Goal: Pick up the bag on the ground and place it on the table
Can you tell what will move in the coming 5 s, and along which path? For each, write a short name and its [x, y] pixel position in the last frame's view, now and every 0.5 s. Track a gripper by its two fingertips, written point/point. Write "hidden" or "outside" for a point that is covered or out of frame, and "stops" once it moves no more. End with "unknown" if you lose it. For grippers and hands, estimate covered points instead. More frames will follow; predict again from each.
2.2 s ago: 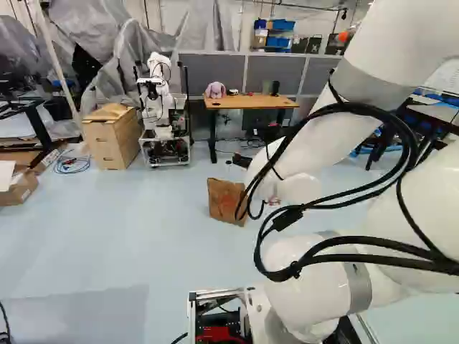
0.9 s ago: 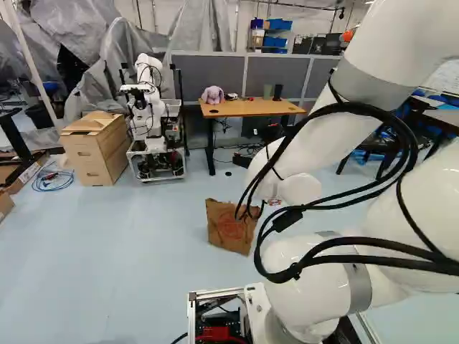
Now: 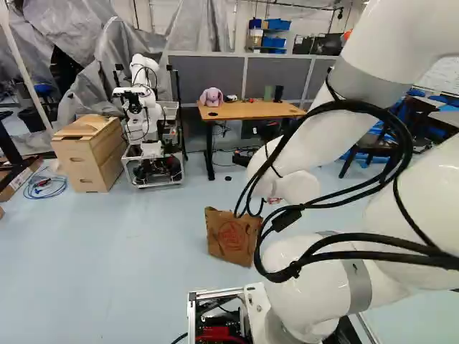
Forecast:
robot's right gripper: [238, 155]/[269, 154] [234, 154]/[263, 153] [228, 154]/[256, 152] [225, 158]/[251, 157] [224, 159]/[248, 158] [223, 165]/[247, 164] [224, 174]/[246, 173] [225, 186]/[247, 186] [225, 195]/[247, 196] [224, 200]/[247, 200] [225, 206]/[245, 201]

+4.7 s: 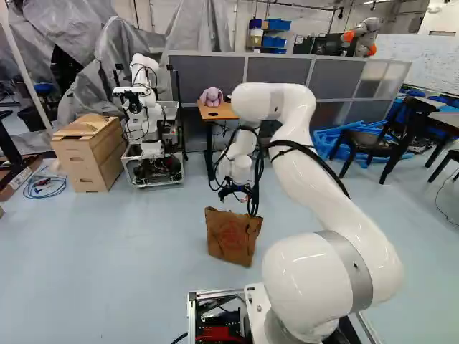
brown paper bag: [233, 236] [233, 236] [233, 236] [233, 236] [233, 236] [233, 236] [234, 236] [234, 236] [235, 232] [236, 227] [236, 224]
robot's right gripper: [224, 202]/[246, 200] [225, 209]/[245, 202] [226, 215]/[242, 204] [228, 221]/[240, 206] [229, 226]/[237, 209] [229, 230]/[237, 212] [229, 234]/[236, 216] [231, 230]/[234, 223] [232, 225]/[233, 225] [233, 222]/[233, 221] [233, 218]/[233, 217]

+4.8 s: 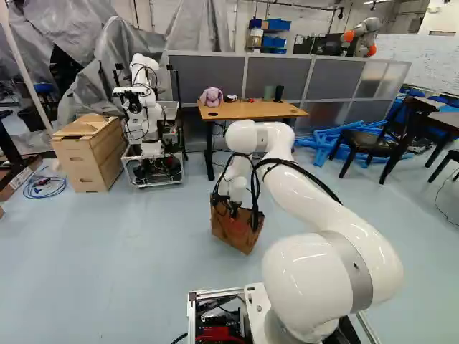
brown paper bag: [236, 226] [236, 222] [237, 218] [237, 214] [238, 210] [239, 206] [239, 201] [240, 197] [241, 193] [242, 190] [242, 186]
robot's right gripper: [233, 219]/[233, 219] [233, 215]/[233, 215] [234, 211]/[234, 211] [234, 207]/[234, 207] [234, 203]/[235, 202] [235, 199]/[235, 198] [235, 194]/[235, 193] [235, 189]/[236, 189] [236, 184]/[236, 184] [236, 182]/[237, 181] [237, 180]/[237, 179]

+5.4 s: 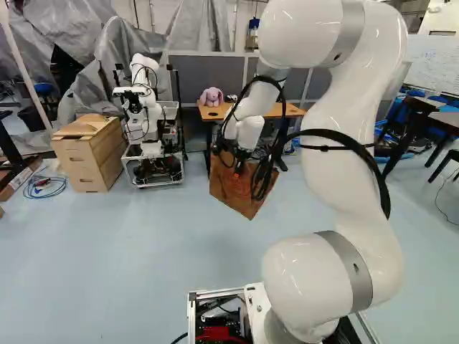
brown paper bag: [242, 183] [241, 179] [240, 174] [239, 171] [238, 169] [240, 163] [244, 150] [245, 141] [241, 132] [240, 125] [239, 118]
robot's right gripper: [236, 177]/[237, 176] [236, 172]/[236, 172] [236, 168]/[236, 168] [233, 165]/[233, 165] [232, 165]/[233, 164] [235, 158]/[235, 157] [237, 146]/[238, 145] [238, 136]/[238, 136] [235, 128]/[235, 127] [234, 121]/[234, 121] [233, 115]/[233, 115]

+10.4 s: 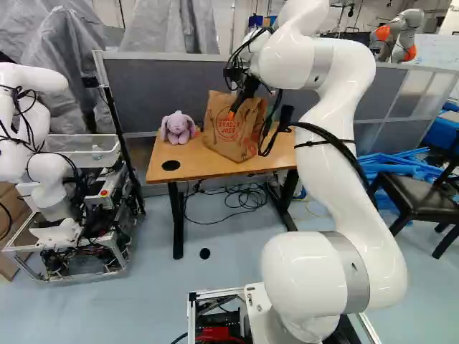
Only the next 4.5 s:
brown paper bag: [234, 126] [234, 126] [234, 126] [234, 126] [234, 126] [234, 126] [233, 123] [231, 119] stops
robot's right gripper: [231, 120]/[241, 114] [231, 113]/[243, 106] [231, 106]/[243, 98] [231, 99]/[244, 91] [232, 92]/[245, 83] stops

